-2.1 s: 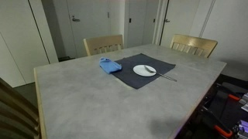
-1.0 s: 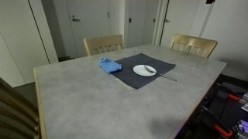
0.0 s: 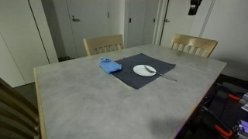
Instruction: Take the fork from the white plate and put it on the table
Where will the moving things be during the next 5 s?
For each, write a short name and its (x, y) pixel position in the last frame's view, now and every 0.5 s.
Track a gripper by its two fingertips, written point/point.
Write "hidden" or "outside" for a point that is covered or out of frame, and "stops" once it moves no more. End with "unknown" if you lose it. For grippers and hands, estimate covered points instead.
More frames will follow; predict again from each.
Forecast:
gripper: (193, 14)/(191, 14) (180, 29)/(178, 30) (173, 43)/(170, 44) (172, 43)/(169, 43) (162, 49)/(159, 50) (157, 61)/(154, 63) (156, 69)/(154, 71) (157, 70)/(155, 73) (156, 69)/(154, 72) (155, 66)/(153, 72) (157, 67)/(154, 73)

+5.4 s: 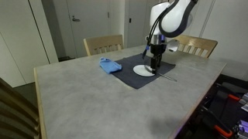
gripper: (157, 67)/(154, 73) (157, 68)/(154, 74) (158, 70)/(155, 75) (157, 70)/(155, 76) (159, 72)/(158, 78) (160, 70)/(159, 76) (161, 70)/(159, 75) (163, 72)/(161, 77) (163, 74)/(161, 78) (162, 75)/(162, 77) (162, 76)/(162, 76)

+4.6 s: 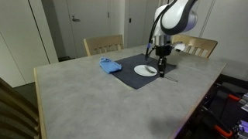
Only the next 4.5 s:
silver fork: (160, 75) (160, 75) (161, 69) (160, 65) (159, 63) (158, 63) (156, 65) stops
gripper: (162, 76)/(162, 76) (162, 76)/(162, 76) (162, 72)/(161, 72) (161, 63)/(161, 64) (160, 60)/(160, 61) (158, 65)/(157, 66) (157, 67)/(156, 67) (157, 67)/(156, 67) (157, 67)/(156, 67) (157, 66)/(153, 68)

